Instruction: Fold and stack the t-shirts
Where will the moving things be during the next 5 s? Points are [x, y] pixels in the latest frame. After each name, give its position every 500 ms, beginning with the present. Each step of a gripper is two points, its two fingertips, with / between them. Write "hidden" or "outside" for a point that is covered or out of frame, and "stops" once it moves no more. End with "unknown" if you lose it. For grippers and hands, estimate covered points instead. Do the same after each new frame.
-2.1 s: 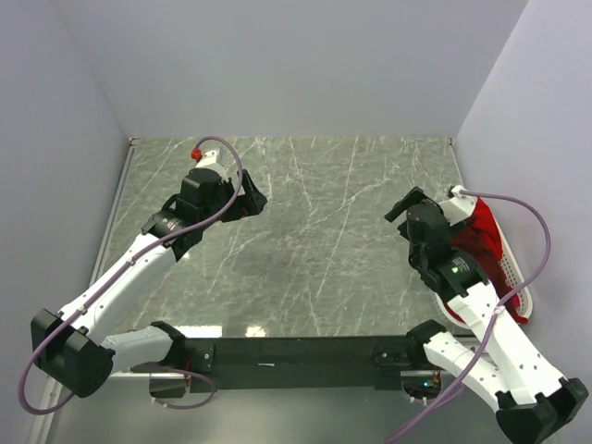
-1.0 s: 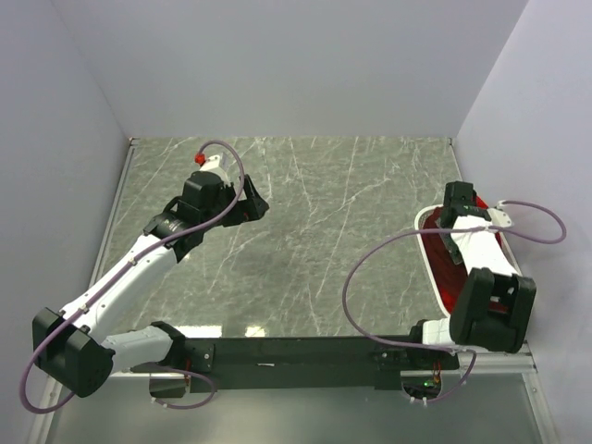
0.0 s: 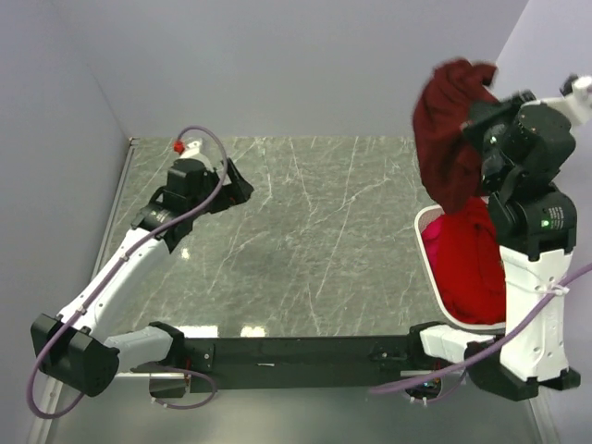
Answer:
maroon t-shirt: [453, 134] [320, 195] [290, 216] [290, 216] [292, 203] [275, 199] [257, 211] stops
robot's left gripper: [223, 197]/[251, 188] [209, 199]/[234, 185] [252, 271]/[271, 261] [263, 285]/[284, 274] [256, 255]/[256, 255] [203, 205]/[203, 205] [173, 209]/[190, 188] [214, 267]/[230, 253] [227, 274]/[244, 261] [243, 289]/[264, 279] [254, 280]/[254, 280]
robot's right gripper: [476, 104]/[476, 104] [323, 170]/[350, 176] [336, 222]/[357, 227] [328, 226]/[341, 230] [339, 222]/[339, 222] [323, 201]/[323, 201] [247, 231]/[265, 228] [283, 215]/[300, 214] [298, 239]/[313, 239] [332, 204]/[344, 208] [333, 205]/[333, 205]

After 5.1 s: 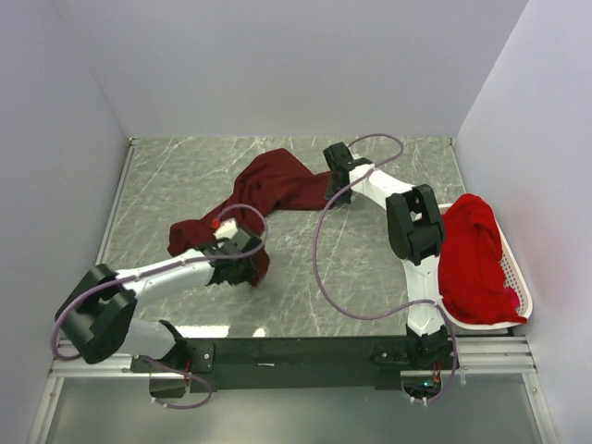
maroon t-shirt: [253, 213] [258, 206] [255, 197] [249, 191] [255, 195] [255, 195] [255, 195] [255, 195] [255, 193] [277, 175] [279, 193]
robot's left gripper: [248, 274]/[248, 274] [154, 168]/[154, 168] [148, 133]/[148, 133] [171, 143]/[181, 131] [170, 200]/[177, 188] [158, 220]/[164, 206] [158, 219]/[164, 205] [161, 224]/[167, 211] [164, 221]/[168, 211] [208, 229]/[217, 215] [262, 215]/[274, 205]
robot's right gripper: [334, 204]/[334, 204] [380, 152]/[380, 152] [394, 153]/[394, 153] [359, 210]/[371, 214] [262, 212]/[276, 204] [232, 239]/[242, 227] [224, 248]/[231, 238] [227, 240]/[233, 233] [226, 227]/[226, 227] [250, 92]/[250, 92] [247, 99]/[247, 99]

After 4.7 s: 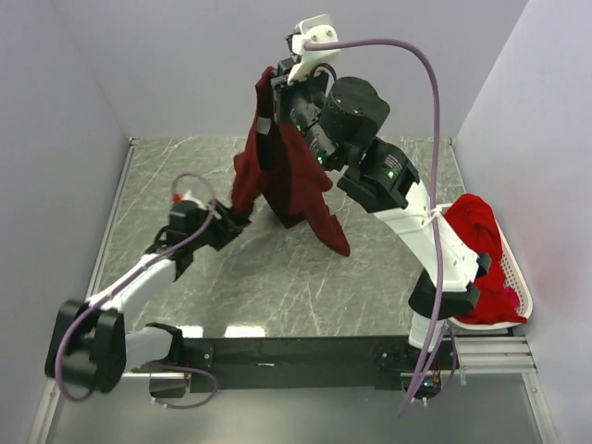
maroon t-shirt: [285, 168] [276, 205] [246, 217] [275, 178] [295, 188] stops
robot's left gripper: [237, 233]/[248, 221] [268, 189]/[271, 186] [244, 137]/[244, 137] [254, 112]/[254, 112] [241, 186]/[249, 180] [230, 236]/[239, 228] [235, 235]/[243, 227] [238, 235]/[243, 230] [240, 231]/[240, 231] [235, 228]/[235, 228] [225, 227]/[225, 227]
robot's right gripper: [268, 71]/[268, 71] [236, 105]/[236, 105] [220, 107]/[220, 107] [340, 94]/[340, 94] [362, 182]/[379, 184] [354, 186]/[375, 191] [338, 199]/[358, 203] [335, 201]/[354, 204] [316, 200]/[334, 201] [330, 196]/[345, 199] [347, 206]/[353, 208]

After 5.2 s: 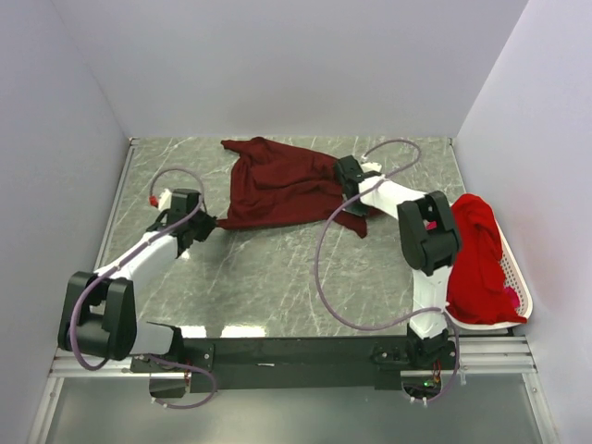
maroon t-shirt: [292, 186] [291, 192] [289, 198] [289, 201] [288, 200] [298, 190] [310, 199] [291, 200] [282, 93] [295, 159] [293, 195]
robot's left gripper: [214, 223]/[214, 223] [188, 223]/[188, 223] [191, 225]/[191, 225] [191, 225]/[191, 225] [192, 225]/[192, 225] [178, 194]/[178, 194] [94, 109]/[94, 109] [158, 94]/[158, 94] [148, 20]/[148, 20] [181, 179]/[181, 179] [182, 246]/[182, 246]
robot's right gripper: [359, 213]/[359, 213] [376, 218]/[385, 222] [361, 237]/[378, 245] [353, 254]/[373, 261] [354, 248]/[354, 248] [375, 175]/[375, 175] [528, 124]/[528, 124] [379, 78]/[379, 78] [384, 24]/[384, 24] [373, 188]/[373, 188] [353, 275]/[353, 275]

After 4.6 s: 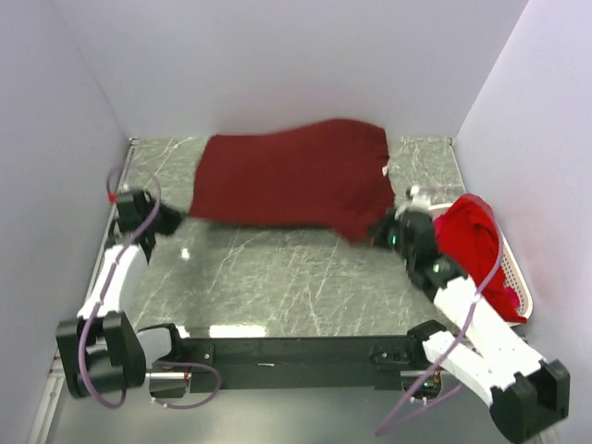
maroon t-shirt: [296, 179] [293, 199] [289, 218] stops
robot's left gripper: [186, 212]/[186, 212] [181, 248]/[181, 248] [182, 240]/[182, 240] [180, 226]/[180, 226] [181, 228]/[181, 228] [181, 227]/[181, 227] [176, 233]/[184, 216] [173, 238]/[177, 229] [176, 243]/[181, 234] stops
robot's right gripper: [369, 226]/[369, 226] [353, 276]/[353, 276] [345, 245]/[345, 245] [345, 233]/[345, 233] [348, 228]/[348, 228] [351, 227]/[351, 227] [336, 212]/[353, 215] [343, 236]/[343, 236] [334, 226]/[334, 226] [328, 212]/[336, 213] [351, 229]/[351, 229]

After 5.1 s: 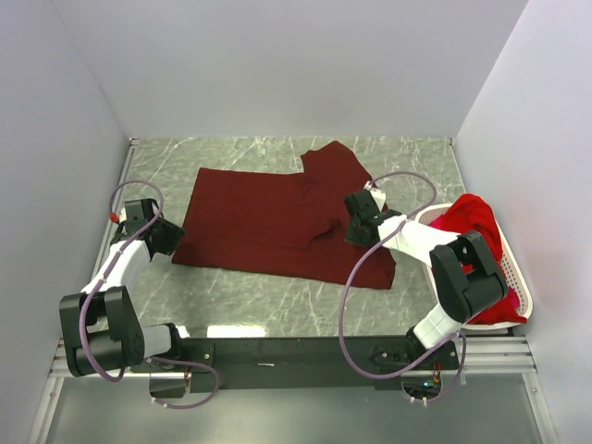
maroon t-shirt: [288, 222] [288, 222] [288, 222] [288, 222] [288, 222] [288, 222] [280, 227] [279, 230] stops
robot's left gripper: [178, 242]/[183, 233] [179, 241]/[184, 233] [178, 243]/[183, 233] [170, 260]/[178, 245] [179, 268]/[187, 254] [182, 264]/[183, 261] [166, 270]/[166, 270] [156, 285]/[163, 258] [160, 207]/[170, 192] [172, 185]/[186, 177] [178, 189]/[192, 183]
robot's right gripper: [353, 239]/[353, 239] [358, 232]/[358, 232] [357, 215]/[362, 217] [355, 255]/[367, 260] [370, 276]/[384, 287] [379, 279]/[381, 280] [377, 284]/[377, 284] [376, 287]/[391, 297] [346, 158]/[362, 164] [341, 147]/[356, 151] [347, 171]/[360, 174]

